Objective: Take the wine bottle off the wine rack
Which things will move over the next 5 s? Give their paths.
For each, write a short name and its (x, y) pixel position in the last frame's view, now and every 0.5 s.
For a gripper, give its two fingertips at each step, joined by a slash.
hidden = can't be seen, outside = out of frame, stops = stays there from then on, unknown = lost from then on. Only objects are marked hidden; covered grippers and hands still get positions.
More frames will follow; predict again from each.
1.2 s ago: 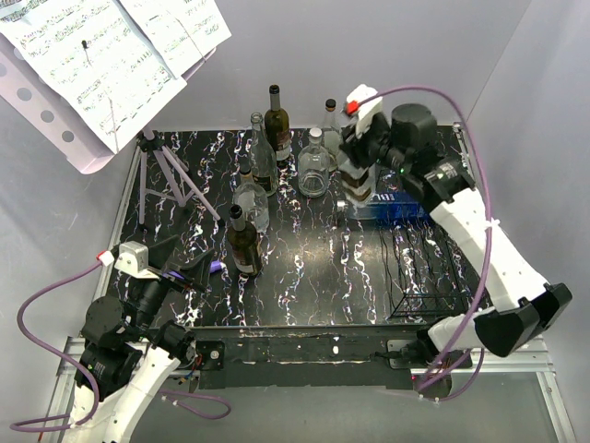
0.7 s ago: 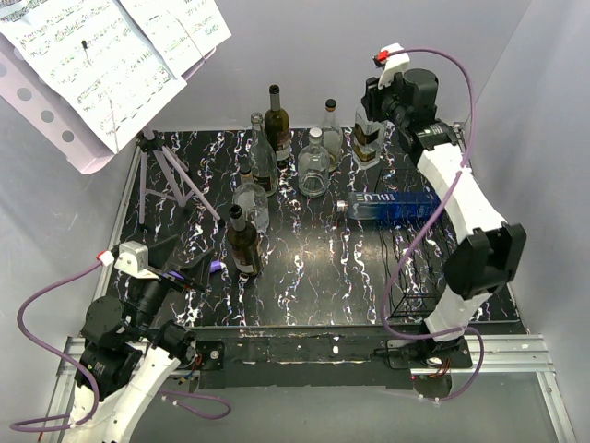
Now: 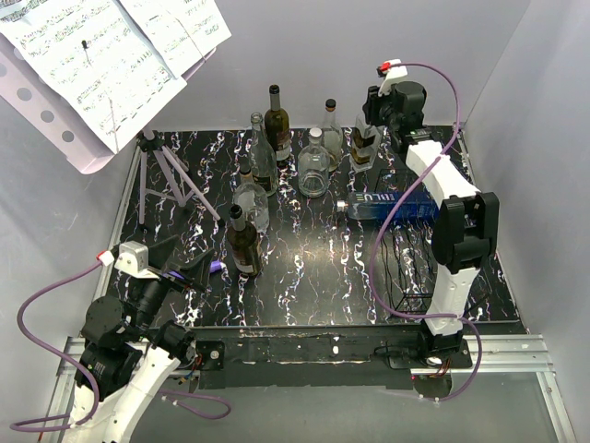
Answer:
blue square glass bottle: (393, 206) (393, 206) (393, 206) (393, 206) (393, 206) (393, 206) (393, 206) (393, 206) (393, 206) (385, 207) (378, 208)
robot's right gripper: (365, 105)/(376, 103) (365, 110)/(382, 107) (368, 88)/(396, 81) (344, 165)/(357, 138) (354, 217)/(355, 191) (358, 224)/(361, 198) (360, 217)/(363, 192) (364, 217)/(366, 193) (366, 214)/(368, 194) (362, 215)/(363, 196) (355, 218)/(356, 198)

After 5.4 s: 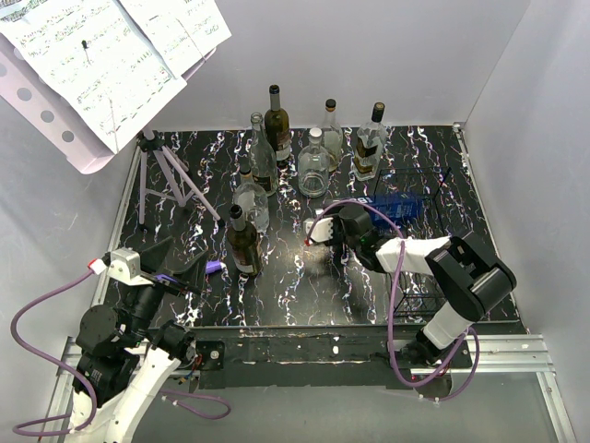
blue square glass bottle: (372, 209) (359, 210) (349, 210) (339, 210) (327, 211) (323, 210) (318, 207) (314, 208) stops
robot's left gripper: (175, 238)/(207, 250) (175, 238)/(207, 250) (175, 238)/(207, 250) (175, 238)/(207, 250) (175, 238)/(207, 250) (175, 238)/(207, 250) (175, 238)/(207, 250) (175, 238)/(207, 250) (173, 238)/(206, 250) (186, 232)/(215, 250) (198, 235)/(225, 249)
robot's right gripper: (344, 220)/(344, 200) (331, 223)/(331, 203) (321, 223)/(321, 203) (313, 226)/(314, 205) (306, 225)/(313, 203) (305, 209)/(323, 191) (307, 196)/(328, 185) (303, 191)/(329, 178) (312, 183)/(341, 167) (357, 208)/(387, 202) (367, 241)/(392, 236)

